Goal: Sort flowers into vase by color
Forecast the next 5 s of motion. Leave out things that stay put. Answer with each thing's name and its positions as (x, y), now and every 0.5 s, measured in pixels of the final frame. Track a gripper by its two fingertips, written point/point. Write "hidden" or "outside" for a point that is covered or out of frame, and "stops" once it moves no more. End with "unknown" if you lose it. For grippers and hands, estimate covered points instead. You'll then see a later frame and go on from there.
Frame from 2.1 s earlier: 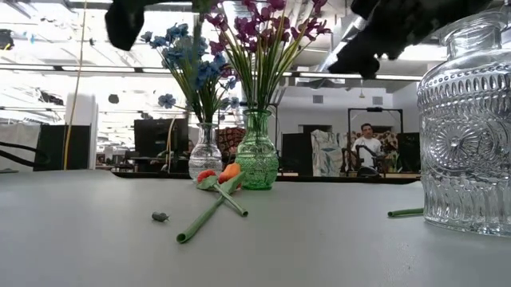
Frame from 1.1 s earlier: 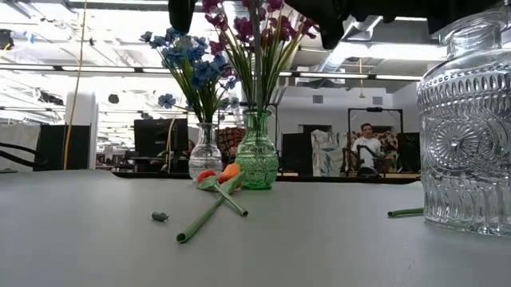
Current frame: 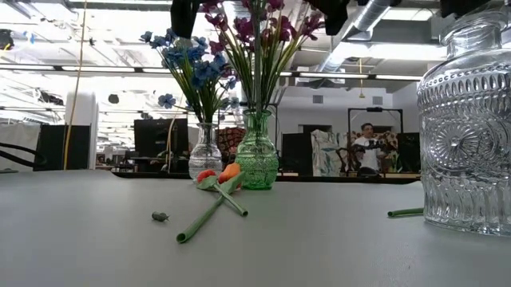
purple flower sprig: (257, 12) (259, 12) (260, 12) (261, 14) (276, 14) (312, 10) (348, 6) (355, 7) (333, 15) (308, 31) (295, 44)
robot's right gripper: outside outside outside outside outside outside outside outside (333, 11)/(333, 12) (301, 17)/(302, 18) (281, 39)/(281, 40)

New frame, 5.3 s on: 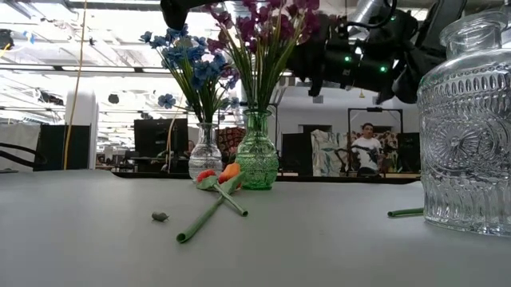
purple flower sprig: (287, 53) (279, 66) (277, 75) (279, 77) stops
red tulip: (217, 188) (217, 188) (217, 188) (217, 188) (217, 188) (218, 188) (218, 188) (213, 189) (182, 192) (156, 179) (153, 112)
robot's left gripper: outside outside outside (242, 1)/outside (214, 60)/(224, 42) (202, 127)/(217, 118) (198, 173)/(214, 169) (205, 188)/(222, 184) (208, 189)/(216, 187) (211, 177)/(211, 176) (216, 105)/(216, 105)
robot's right gripper: (275, 54)/(275, 56) (270, 72)/(271, 74) (268, 85)/(271, 93) (289, 94)/(292, 100) (322, 101)/(323, 107) (324, 97)/(323, 103) stops

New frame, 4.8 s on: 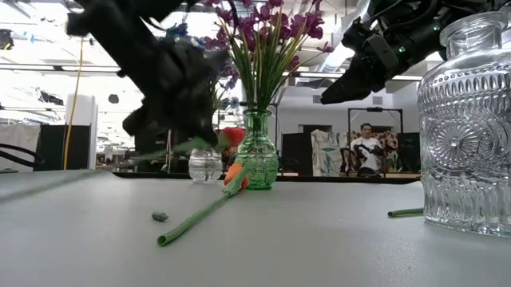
red tulip: (144, 157) (176, 67) (203, 28) (386, 6) hidden (456, 6) (461, 25) (469, 55) (473, 68) stops
robot's left gripper: (214, 143)/(214, 143) (247, 11)/(247, 11) outside outside outside outside outside outside outside outside (294, 42)/(301, 36)
robot's right gripper: (325, 95)/(323, 101) (325, 95)/(323, 102) (328, 72)/(327, 83) (338, 60)/(336, 74) (338, 64)/(337, 77) (339, 65)/(338, 78) (341, 68)/(339, 81) (341, 68)/(339, 81) (357, 71)/(357, 86) (403, 78)/(409, 100) (472, 104)/(491, 123)

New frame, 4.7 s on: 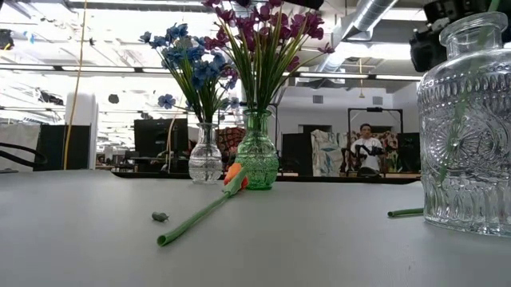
red tulip: (455, 204) (455, 204) (455, 204) (455, 204) (456, 205) (459, 206) (461, 202) (469, 184) (464, 164) (450, 159) hidden
robot's left gripper: (319, 2)/outside (280, 56)/(286, 53) (276, 64)/(279, 62) (286, 51)/(286, 48) (287, 51)/(285, 50) (288, 53)/(285, 53) (287, 44)/(286, 43) (231, 26)/(227, 20) (192, 38)/(188, 28) (191, 45)/(185, 35) (191, 44)/(185, 33)
robot's right gripper: (428, 83)/(439, 106) (491, 117)/outside outside outside outside outside outside (489, 181)/(496, 182) (453, 149)/(459, 151) (420, 120)/(424, 122) (393, 41)/(395, 44)

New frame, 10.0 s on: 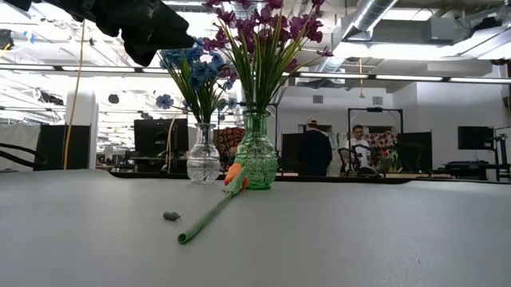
robot's left gripper: (192, 42)/(187, 29) (192, 42)/(187, 29) (192, 42)/(187, 29) (192, 57)/(192, 41) (211, 111)/(218, 98) (210, 161)/(221, 150) stops
robot's right gripper: outside outside outside outside (426, 39)/(425, 40) (418, 45)/(417, 46) (410, 60)/(410, 61) (412, 64)/(411, 65) (410, 46)/(409, 46) (408, 63)/(407, 63) (397, 76)/(396, 77)

